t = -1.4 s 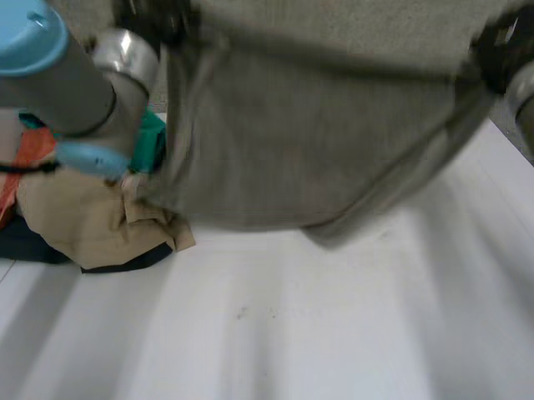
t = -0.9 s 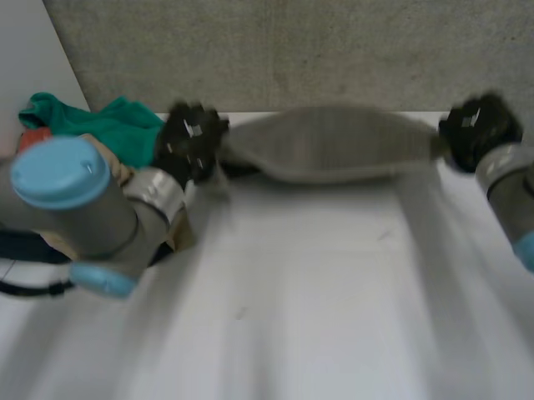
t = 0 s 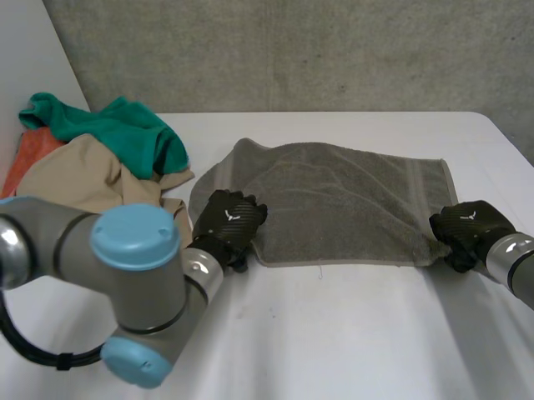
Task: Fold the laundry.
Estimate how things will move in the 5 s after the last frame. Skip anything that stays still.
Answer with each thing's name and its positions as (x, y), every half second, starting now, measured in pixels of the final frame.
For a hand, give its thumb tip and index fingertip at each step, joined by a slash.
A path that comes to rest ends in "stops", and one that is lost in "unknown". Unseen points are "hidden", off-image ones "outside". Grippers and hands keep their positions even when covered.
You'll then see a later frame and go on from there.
gray towel: (325, 207) (338, 185) (351, 163) (356, 160) (349, 185) (342, 210) (343, 213) (343, 230) (365, 240) (368, 228) (380, 228)
left robot hand: (246, 257)/(263, 217) (237, 188)/(250, 151) (228, 120)/(237, 85) (219, 108)/(226, 75) (210, 179)/(220, 149) (202, 250)/(214, 223) (209, 245)/(220, 216) (198, 287)/(213, 261) (226, 228)/(238, 205) (238, 162)/(248, 125) (227, 175)/(244, 116)
right robot hand: (446, 257)/(434, 227) (470, 195)/(458, 164) (495, 133)/(482, 102) (508, 121)/(495, 90) (504, 185)/(490, 153) (501, 248)/(486, 217) (504, 248)/(489, 215) (515, 273)/(500, 249) (506, 230)/(490, 207) (501, 198)/(483, 145) outside

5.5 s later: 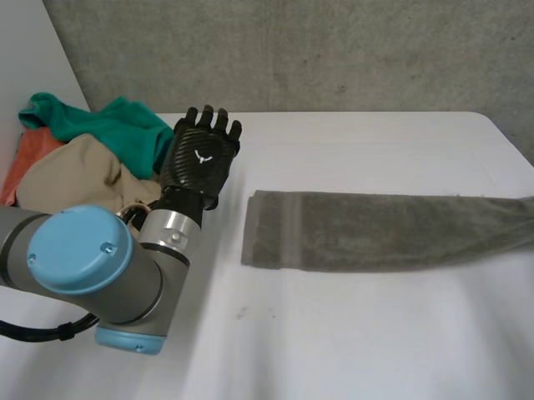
gray towel: (396, 231) (360, 231) (328, 231) (316, 233) (304, 234) (304, 235) (299, 235) (317, 216) (415, 175) (478, 169) (490, 171)
left robot hand: (212, 206)/(237, 123) (219, 204)/(246, 119) (229, 203)/(256, 117) (248, 210)/(270, 125) (267, 217)/(284, 133) (269, 218)/(295, 133) (276, 227)/(317, 140) (281, 234)/(332, 147) (281, 236)/(330, 150) (277, 242)/(326, 159) (251, 209)/(288, 120)
right robot hand: outside outside (365, 229)/(337, 159) (354, 222)/(331, 151) (343, 215)/(325, 143) (358, 243)/(341, 174) (348, 270)/(335, 205) (354, 227)/(346, 182) (448, 171)/(447, 141) (503, 178)/(506, 132) outside

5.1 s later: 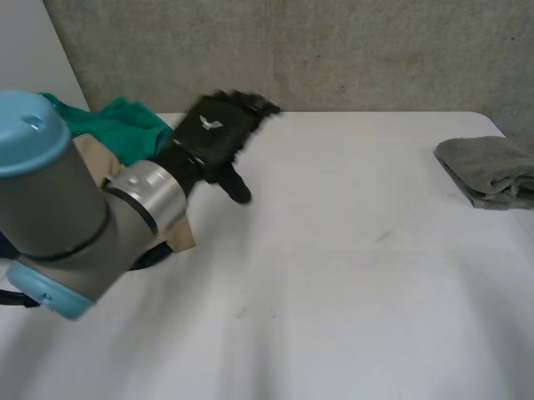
tan shorts: (104, 204) (104, 204) (93, 162) (180, 131) (342, 222) (367, 271) (367, 271) (367, 271) (367, 271) (367, 270) (273, 220)
green towel: (113, 135) (113, 135) (113, 133) (124, 134) (130, 137) stops
left robot hand: (245, 200)/(279, 110) (90, 201)/(112, 133) (77, 121)/(86, 88) (156, 80)/(169, 42) (294, 193)/(317, 121) (247, 249)/(277, 177) (250, 252)/(275, 204) (250, 256)/(272, 222) (244, 261)/(268, 226) (242, 248)/(263, 217) (208, 113)/(218, 84)
right robot hand: outside (416, 170)/(394, 93) (401, 232)/(369, 162) (413, 233)/(381, 163) (435, 229)/(405, 157) (435, 242)/(406, 169) (431, 260)/(398, 188) (427, 274)/(393, 202) (424, 279)/(389, 208) (423, 281)/(388, 212) (425, 276)/(392, 206)

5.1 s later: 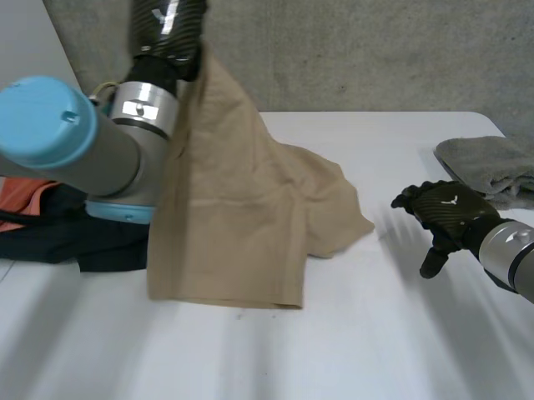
tan shorts: (242, 204) (279, 229) (279, 227) (286, 217) (293, 206) (300, 196) (300, 232) (300, 230) (303, 226) (315, 223) (327, 220)
left robot hand: (197, 71)/(204, 42) (317, 189)/(345, 109) (176, 305)/(194, 237) (188, 227)/(203, 168) (199, 148)/(212, 98) (211, 70)/(221, 29) (223, 187)/(236, 120) (236, 331)/(252, 278) (233, 297)/(246, 248) (234, 255)/(247, 211) (235, 213)/(248, 173)
right robot hand: (426, 274)/(393, 204) (428, 247)/(397, 176) (390, 261)/(340, 213) (399, 212)/(362, 161) (409, 164)/(384, 109) (418, 115)/(406, 57) (423, 172)/(395, 102) (427, 274)/(387, 234) (416, 259)/(389, 231) (420, 240)/(395, 211) (425, 221)/(400, 190)

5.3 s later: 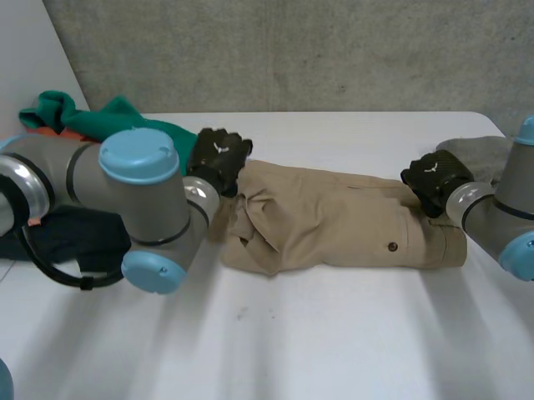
tan shorts: (334, 218) (338, 225) (332, 205) (325, 205) (325, 205) (325, 205) (325, 205) (323, 204) (380, 212) (317, 206) (317, 213)
left robot hand: (235, 188)/(249, 151) (255, 225)/(270, 168) (245, 171)/(256, 133) (253, 162)/(279, 96) (262, 203)/(288, 138) (229, 202)/(243, 142) (224, 212)/(242, 143) (224, 214)/(240, 141) (218, 213)/(234, 135) (205, 200)/(217, 118) (284, 210)/(305, 138)
right robot hand: (427, 210)/(404, 178) (432, 228)/(402, 191) (430, 182)/(409, 145) (426, 170)/(411, 110) (420, 237)/(397, 177) (424, 237)/(404, 185) (443, 230)/(426, 178) (436, 235)/(424, 204) (506, 208)/(486, 174) (302, 249)/(248, 216) (355, 216)/(330, 159)

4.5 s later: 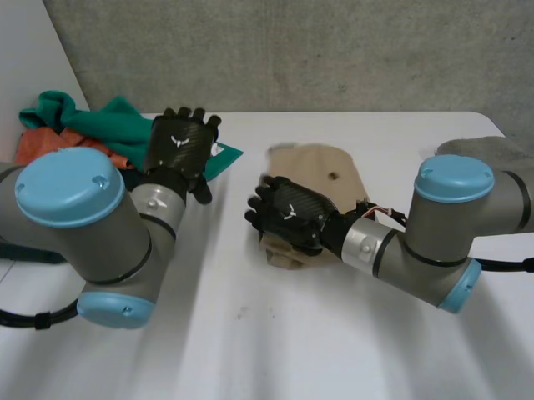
tan shorts: (317, 206) (317, 213) (316, 218) (315, 219) (311, 217) (313, 203) (321, 198) (319, 202) (315, 203) (327, 171) (406, 133)
left robot hand: (205, 200)/(217, 118) (284, 210)/(305, 138) (290, 243)/(302, 180) (278, 205)/(318, 122) (279, 237)/(339, 147) (279, 238)/(339, 148) (272, 227)/(329, 132) (270, 235)/(326, 142) (269, 239)/(324, 147) (266, 238)/(321, 146) (263, 235)/(317, 142)
right robot hand: (302, 249)/(248, 216) (355, 216)/(330, 159) (361, 233)/(342, 176) (361, 249)/(335, 180) (338, 270)/(313, 204) (332, 230)/(318, 177) (386, 118)/(382, 88) (379, 213)/(351, 163) (363, 239)/(332, 192) (360, 178)/(340, 144) (437, 118)/(427, 86)

